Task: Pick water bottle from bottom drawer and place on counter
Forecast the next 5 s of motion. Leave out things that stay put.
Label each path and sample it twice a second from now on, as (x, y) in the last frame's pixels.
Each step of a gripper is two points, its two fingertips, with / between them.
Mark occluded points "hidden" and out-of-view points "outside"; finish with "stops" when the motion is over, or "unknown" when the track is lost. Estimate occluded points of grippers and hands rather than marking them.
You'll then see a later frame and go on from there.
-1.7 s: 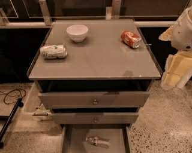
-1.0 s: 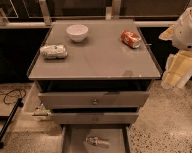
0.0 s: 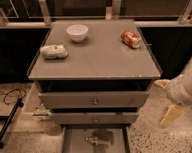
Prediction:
robot gripper: (155, 82)/(161, 126) (151, 94)/(158, 137) (148, 102)/(154, 144) (144, 110)/(148, 148) (138, 124)/(141, 152) (130, 126)/(134, 152) (126, 127)/(130, 152) (122, 129)/(124, 152) (115, 133)/(117, 152) (112, 133)/(114, 152) (112, 131)/(113, 152)

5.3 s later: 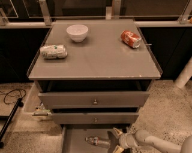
robot gripper: (114, 128)/(113, 152) (112, 128)/(112, 152) (111, 129)/(110, 152) (110, 129)/(109, 152) (108, 130)/(107, 152) (106, 132)/(106, 152) (105, 134)/(103, 152) (103, 137)/(101, 150) (103, 138)/(101, 149) (103, 138)/(102, 149) (104, 138)/(103, 149)

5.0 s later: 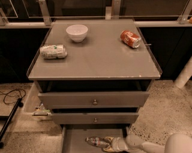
clear plastic water bottle: (99, 142) (105, 142) (115, 141) (123, 141) (131, 140) (139, 132) (143, 130) (143, 120) (142, 108) (144, 88) (143, 76)
robot gripper: (104, 138)/(103, 149) (111, 137)/(109, 149) (121, 137)/(119, 149) (129, 135)/(128, 149) (138, 132)/(137, 149) (146, 123)/(147, 142) (149, 120)/(151, 140) (150, 110)/(152, 130) (147, 97)/(152, 117) (149, 75)/(154, 96) (149, 62)/(154, 84)

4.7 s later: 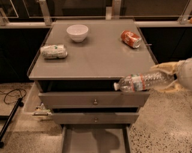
clear plastic water bottle: (145, 82) (142, 73) (140, 64) (133, 53) (119, 44) (117, 44) (115, 43) (110, 43) (105, 45) (104, 48) (104, 48)
robot gripper: (150, 68)/(155, 89) (148, 60)/(153, 82) (145, 51)/(151, 74) (137, 41)/(144, 61) (122, 33)/(130, 50) (121, 34)/(126, 51) (121, 35)/(122, 51) (117, 36)/(117, 51) (112, 38)/(112, 53) (110, 40)/(111, 55) (111, 41)/(111, 56)

